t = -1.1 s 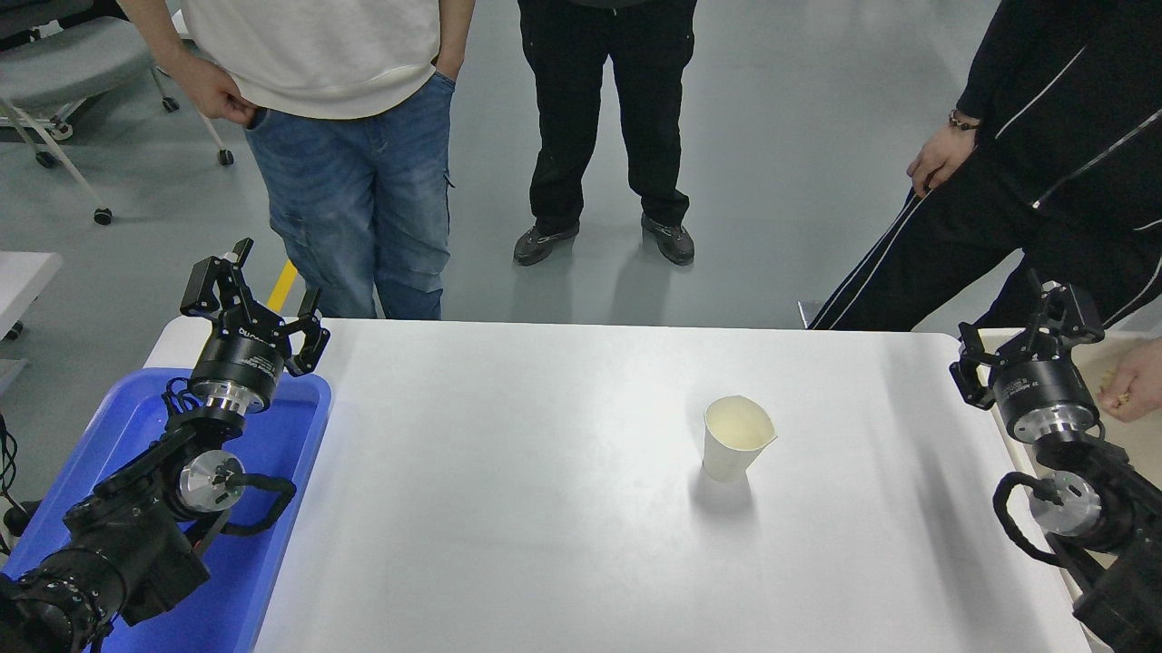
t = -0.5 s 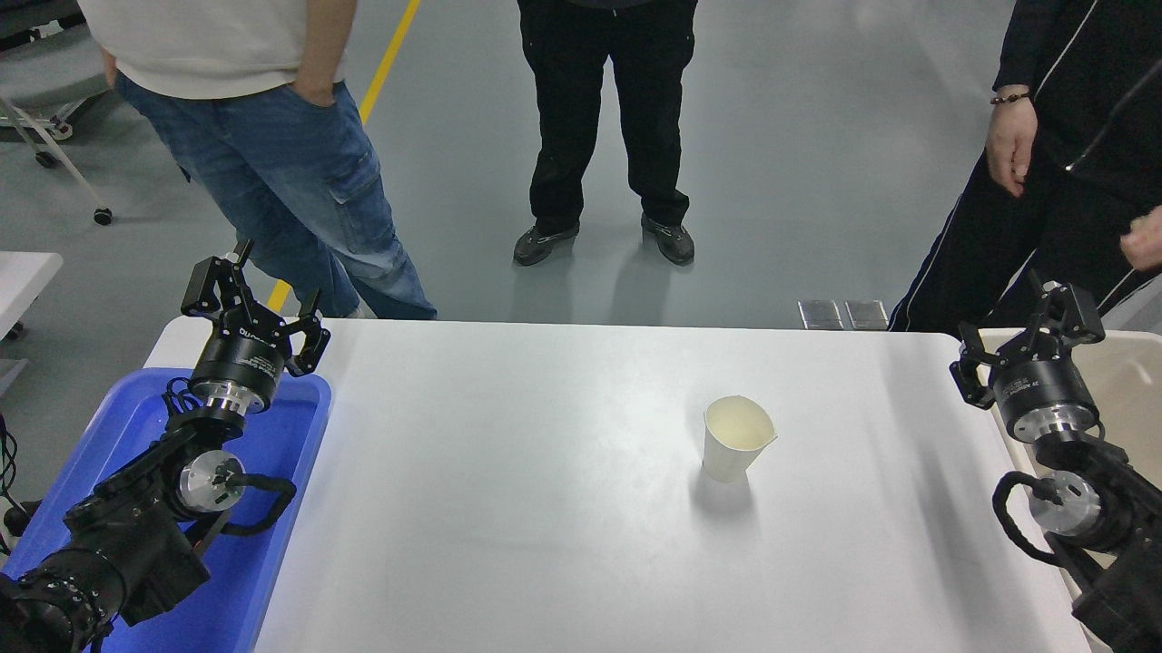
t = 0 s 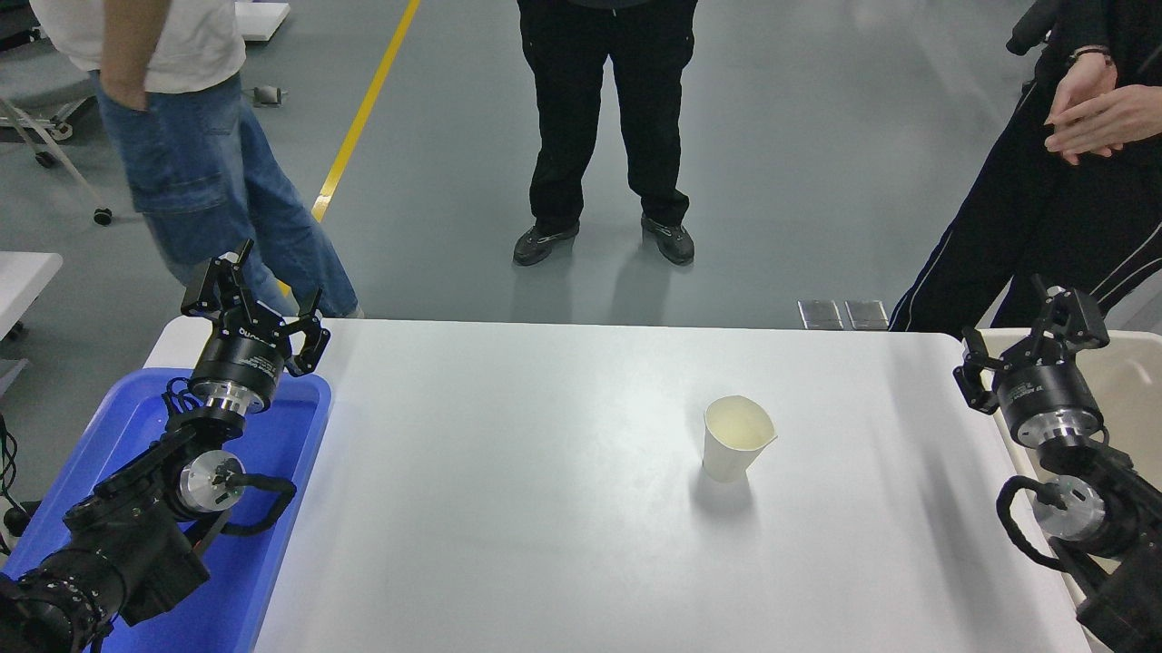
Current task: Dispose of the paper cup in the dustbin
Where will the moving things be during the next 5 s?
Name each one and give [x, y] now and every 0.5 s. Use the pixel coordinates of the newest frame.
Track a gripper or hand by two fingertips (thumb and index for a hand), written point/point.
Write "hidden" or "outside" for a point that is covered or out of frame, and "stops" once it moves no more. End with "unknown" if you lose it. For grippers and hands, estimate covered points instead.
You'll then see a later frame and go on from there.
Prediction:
white paper cup: [735, 437] [735, 437] [735, 437] [735, 437] [735, 437] [735, 437] [735, 437] [735, 437] [733, 436] [735, 430] [750, 395]
right gripper: [968, 328]/[1039, 278] [971, 334]/[1040, 281] [982, 318]/[1046, 263] [927, 276]/[959, 235] [836, 265]/[852, 260] [755, 330]/[769, 336] [731, 394]/[746, 408] [737, 417]/[753, 432] [741, 426]/[759, 442] [748, 420]/[761, 437] [766, 386]/[780, 402]
left hand of person in black tracksuit: [1104, 145]/[1075, 163] [1106, 124]/[1078, 143] [1102, 120]/[1078, 140] [1086, 124]/[1060, 138] [1078, 120]/[1055, 133] [1073, 120]/[1049, 134] [1070, 120]/[1045, 132] [1062, 126]/[1037, 140] [1061, 119]/[1042, 136] [1077, 40]/[1089, 58] [1014, 20]/[992, 27]
right hand of person in black tracksuit: [1060, 116]/[1046, 145] [1067, 105]/[1057, 136] [1077, 109]/[1062, 133] [1086, 108]/[1078, 145] [1079, 105]/[1067, 139] [1073, 105]/[1061, 140] [1068, 106]/[1056, 140] [1070, 119]/[1056, 149] [1078, 142]/[1058, 162] [1075, 136]/[1055, 155] [1063, 127]/[1045, 145]

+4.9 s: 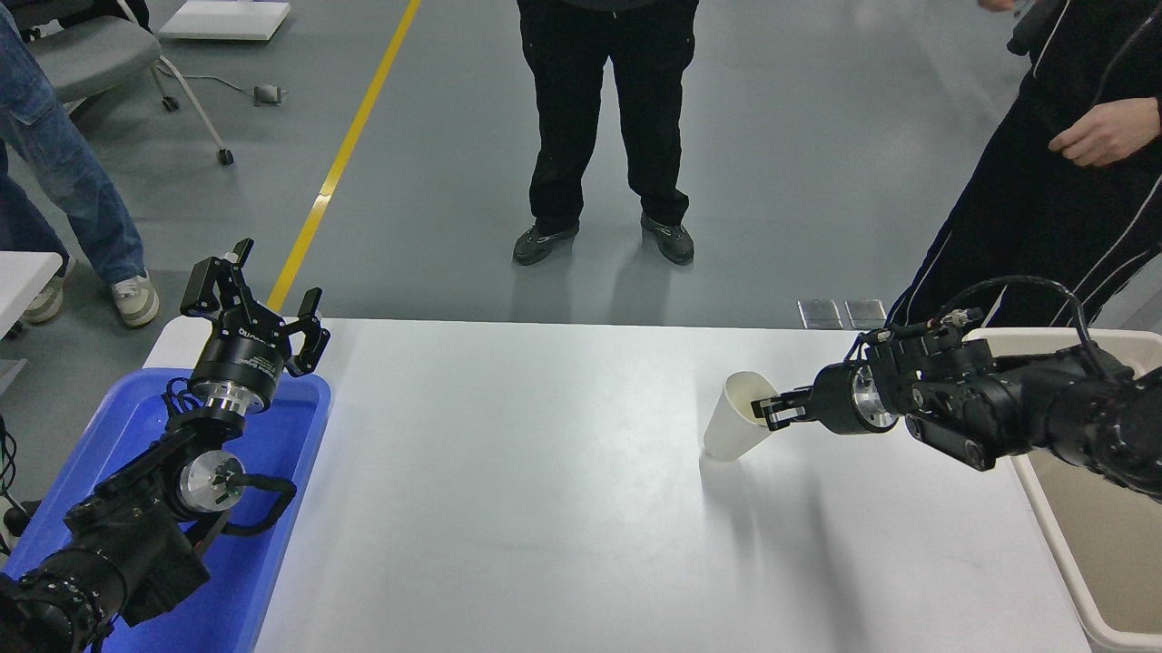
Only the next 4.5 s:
white paper cup: [739, 415] [796, 314] [882, 213] [1040, 235] [1143, 320] [1145, 411] [1109, 471] hidden hidden hidden
right gripper: [753, 404]/[768, 423] [817, 309]/[831, 318] [931, 211]/[938, 228] [1082, 245]/[1093, 263] outside outside [1140, 434]/[1158, 453] [1132, 395]/[1156, 423] [1141, 377]/[1159, 397] outside
left hand of person in black tracksuit: [1010, 4]/[988, 9] [1033, 84]/[1008, 99] [1020, 112]/[1017, 131] [1013, 107]/[1017, 127] [1015, 107]/[1019, 127] [1016, 109]/[1021, 127] [1011, 107]/[1017, 126] [1014, 110]/[1019, 128] [1019, 117]/[1025, 135] outside
right hand of person in black tracksuit: [1068, 131]/[1049, 149] [1047, 114]/[1028, 132] [1126, 93]/[1109, 125] [1127, 103]/[1108, 118] [1128, 111]/[1115, 128] [1133, 117]/[1137, 151] [1152, 89]/[1147, 119] [1160, 82]/[1153, 110] [1160, 92]/[1154, 118] [1129, 139]/[1116, 166]

